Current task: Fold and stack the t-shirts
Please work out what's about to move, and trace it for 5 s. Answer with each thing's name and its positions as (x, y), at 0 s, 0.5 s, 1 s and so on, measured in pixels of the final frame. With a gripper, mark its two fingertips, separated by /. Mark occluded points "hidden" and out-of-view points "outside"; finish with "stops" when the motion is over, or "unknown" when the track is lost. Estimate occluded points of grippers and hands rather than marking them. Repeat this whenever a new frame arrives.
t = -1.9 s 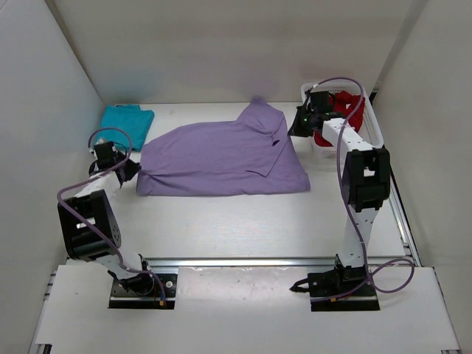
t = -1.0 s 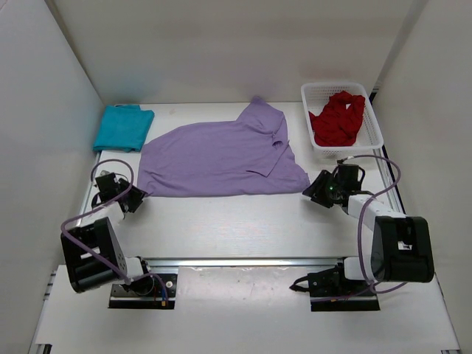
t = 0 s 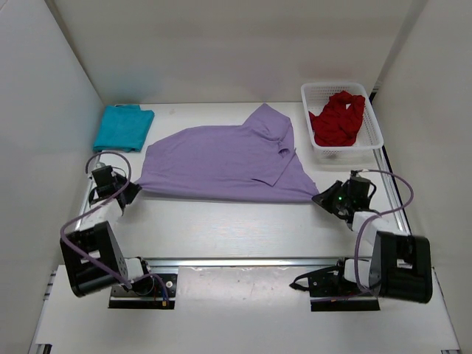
purple t-shirt: (231, 162) (234, 171) (236, 176) stops
robot's left gripper: (139, 187)/(139, 187) (141, 216)/(147, 206) (181, 189)/(184, 188) (230, 205)/(231, 205) (233, 204)/(235, 204) (211, 204)/(213, 203) (204, 207)/(204, 206) (193, 205)/(193, 205) (200, 204)/(200, 204) (194, 195)/(194, 194) (207, 200)/(208, 200)
robot's right gripper: (314, 197)/(316, 198) (324, 209)/(327, 213) (299, 197)/(300, 197) (281, 203)/(288, 205) (293, 156)/(297, 157) (287, 157)/(297, 157) (297, 156)/(299, 156) (312, 152)/(317, 153) (300, 141)/(302, 141) (308, 155)/(310, 155) (296, 152)/(298, 153)

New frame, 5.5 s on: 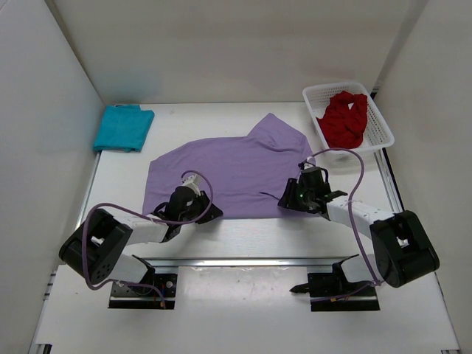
purple t-shirt: (239, 176) (239, 176) (239, 176) (239, 176) (238, 180) (237, 189) (237, 190) (237, 190) (240, 191) (244, 192) (244, 192)
robot's left gripper: (221, 212)/(222, 212) (222, 211)/(222, 211) (222, 211)/(222, 211) (219, 207)/(220, 207) (195, 206)/(196, 205) (187, 216)/(188, 215) (160, 154)/(167, 150) (163, 172)/(168, 170) (180, 185)/(181, 185) (172, 195)/(177, 192) (167, 198)/(173, 194)
robot's right gripper: (279, 203)/(286, 204) (278, 199)/(284, 201) (274, 179)/(275, 179) (262, 168)/(268, 169) (277, 203)/(279, 203) (277, 218)/(283, 219) (276, 215)/(279, 215) (272, 216)/(275, 216) (271, 218)/(275, 218) (269, 222)/(272, 221) (268, 222)/(272, 222)

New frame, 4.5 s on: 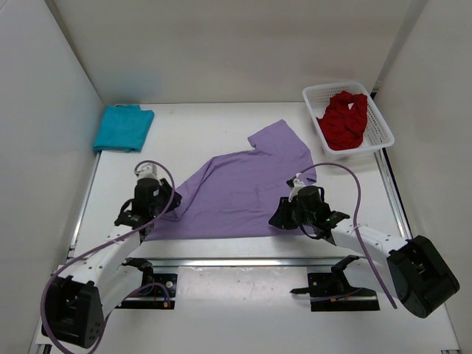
purple t-shirt: (244, 192) (244, 192) (244, 192) (244, 192) (242, 192) (237, 190) (235, 189) stops
robot's left gripper: (174, 198)/(180, 196) (167, 198)/(173, 194) (166, 198)/(171, 194) (170, 193)/(171, 193) (166, 169)/(166, 169) (158, 155)/(158, 155) (153, 149)/(153, 149) stops
robot's right gripper: (269, 221)/(272, 221) (269, 222)/(272, 222) (269, 221)/(272, 221) (269, 221)/(273, 221) (275, 191)/(278, 192) (291, 135)/(295, 136) (282, 120)/(291, 122) (278, 122)/(288, 124) (279, 121)/(281, 122) (280, 119)/(281, 120) (297, 134)/(299, 135)

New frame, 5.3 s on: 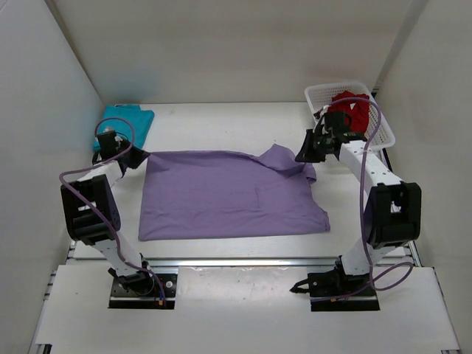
purple t-shirt: (232, 194) (230, 201) (232, 205) stops
robot's left gripper: (148, 153)/(148, 153) (142, 155)/(142, 155) (144, 177)/(144, 177) (143, 190)/(143, 190) (146, 181)/(148, 180) (158, 196)/(160, 194) (149, 189)/(151, 187) (143, 184)/(145, 182) (141, 181)/(143, 180) (142, 187)/(146, 184) (149, 187)/(149, 187)
robot's right gripper: (296, 159)/(298, 159) (305, 168)/(307, 168) (312, 191)/(314, 192) (308, 213)/(310, 214) (299, 199)/(301, 199) (280, 192)/(290, 194) (273, 186)/(283, 187) (274, 191)/(276, 191) (262, 220)/(268, 219) (272, 215)/(278, 215) (271, 217)/(276, 216)

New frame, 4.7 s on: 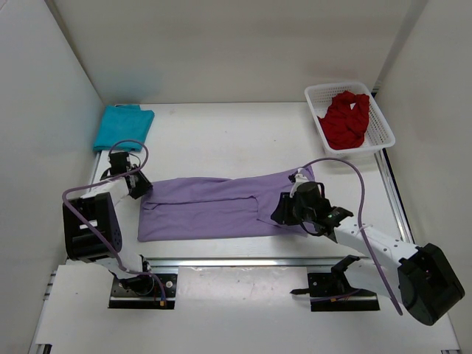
purple t-shirt: (233, 206) (233, 206) (233, 205) (233, 205) (233, 205) (235, 204) (240, 204) (238, 201) (226, 188) (215, 175) (215, 175)
robot's left gripper: (145, 191)/(150, 187) (148, 185)/(148, 185) (144, 173)/(144, 173) (164, 174)/(165, 173) (178, 181)/(178, 181) (167, 187)/(167, 187) (162, 183)/(162, 183) (208, 184)/(209, 183) (210, 197)/(212, 197) (215, 211)/(215, 211) (223, 212)/(223, 212)
robot's right gripper: (271, 217)/(277, 216) (275, 219)/(281, 219) (278, 216)/(285, 217) (287, 202)/(289, 202) (309, 176)/(318, 182) (317, 175)/(318, 176) (315, 174)/(323, 181) (293, 193)/(294, 193) (271, 161)/(273, 162) (247, 128)/(250, 128) (287, 177)/(289, 178)

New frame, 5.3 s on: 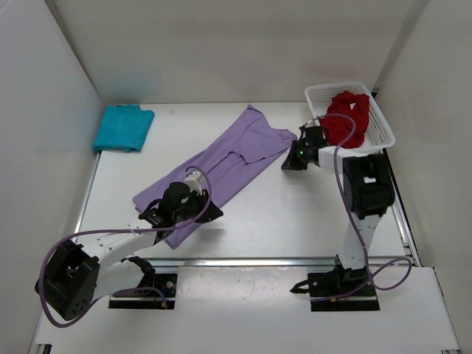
purple t-shirt: (215, 175) (212, 172) (212, 172) (222, 175) (243, 181) (250, 183) (250, 183) (251, 182) (251, 169) (251, 162) (251, 161)
robot's left gripper: (222, 212)/(222, 212) (219, 210)/(219, 210) (209, 199)/(209, 199) (209, 199)/(210, 199) (219, 221)/(220, 221) (200, 235)/(211, 237) (217, 245)/(217, 245) (220, 239)/(220, 239) (221, 176)/(221, 176) (223, 156)/(223, 156) (219, 159)/(223, 157)
robot's right gripper: (281, 167)/(283, 167) (266, 146)/(272, 147) (222, 205)/(232, 206) (221, 200)/(222, 201) (278, 201)/(286, 205) (277, 245)/(284, 246) (278, 252)/(280, 253) (275, 251)/(277, 251) (286, 185)/(288, 186) (285, 158)/(286, 159) (288, 159)/(291, 160)

